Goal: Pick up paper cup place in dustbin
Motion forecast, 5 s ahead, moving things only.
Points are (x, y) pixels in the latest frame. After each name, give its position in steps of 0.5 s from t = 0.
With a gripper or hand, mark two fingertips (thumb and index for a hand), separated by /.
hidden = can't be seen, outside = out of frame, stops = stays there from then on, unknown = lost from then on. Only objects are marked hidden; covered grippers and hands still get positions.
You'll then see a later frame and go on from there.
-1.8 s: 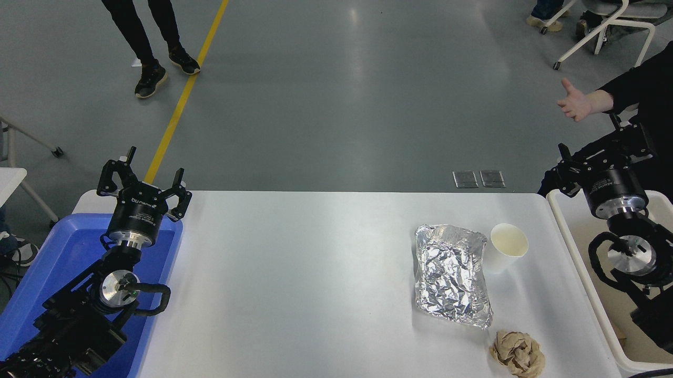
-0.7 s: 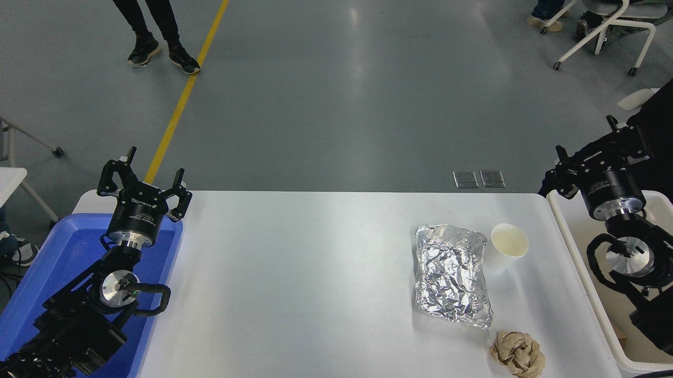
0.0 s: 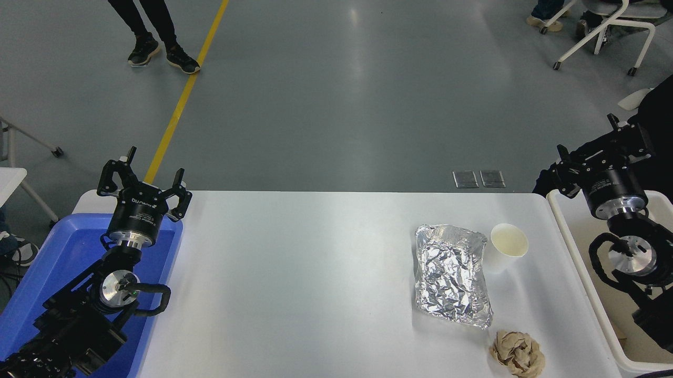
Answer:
right gripper: (559, 146)/(610, 116) (562, 128)/(591, 89) (571, 111)/(573, 68) (589, 101)/(552, 73) (571, 107)/(520, 88) (565, 137)/(505, 120) (567, 171)/(507, 153) (570, 207)/(512, 190) (563, 223)/(512, 212) (550, 235)/(503, 226) (543, 243)/(504, 236)
left hand: outside outside outside (584, 124)/(560, 111) (592, 107)/(585, 116) outside outside outside outside outside outside

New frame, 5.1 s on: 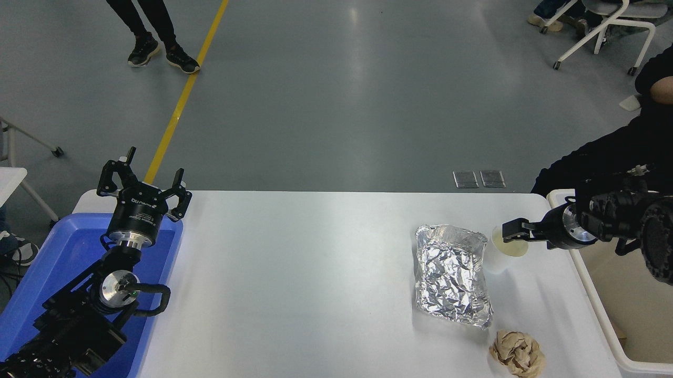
white paper cup: (505, 248) (504, 247) (505, 239) (530, 190) (568, 136) (575, 119) (593, 117) (634, 119) hidden hidden (649, 276)
right gripper: (543, 245)/(505, 237) (520, 244)/(512, 241) (519, 237)/(514, 231) (547, 187)/(542, 181) (589, 135)/(591, 122) (601, 119)/(598, 113) (618, 119)/(614, 112) (657, 124)/(654, 116) outside outside (664, 319)/(648, 272)
left hand: outside (672, 118)/(671, 134) outside outside outside outside outside outside outside outside (662, 139)/(656, 153)

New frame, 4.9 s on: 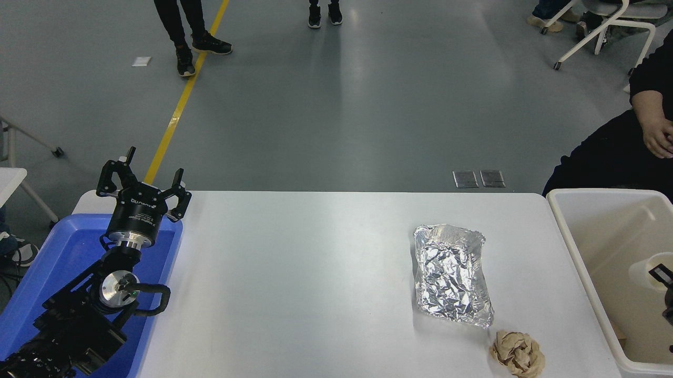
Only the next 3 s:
white paper cup: (653, 272) (634, 293) hidden hidden hidden hidden hidden
right gripper: (665, 311)/(650, 271) (660, 353)/(643, 276) (650, 325)/(624, 245) (641, 195)/(582, 122) (583, 158)/(530, 124) (551, 161)/(493, 149) (532, 184)/(467, 178)
left hand: (672, 134)/(671, 151) (622, 158)/(594, 163) (610, 170)/(587, 177) (606, 172)/(586, 179) stops

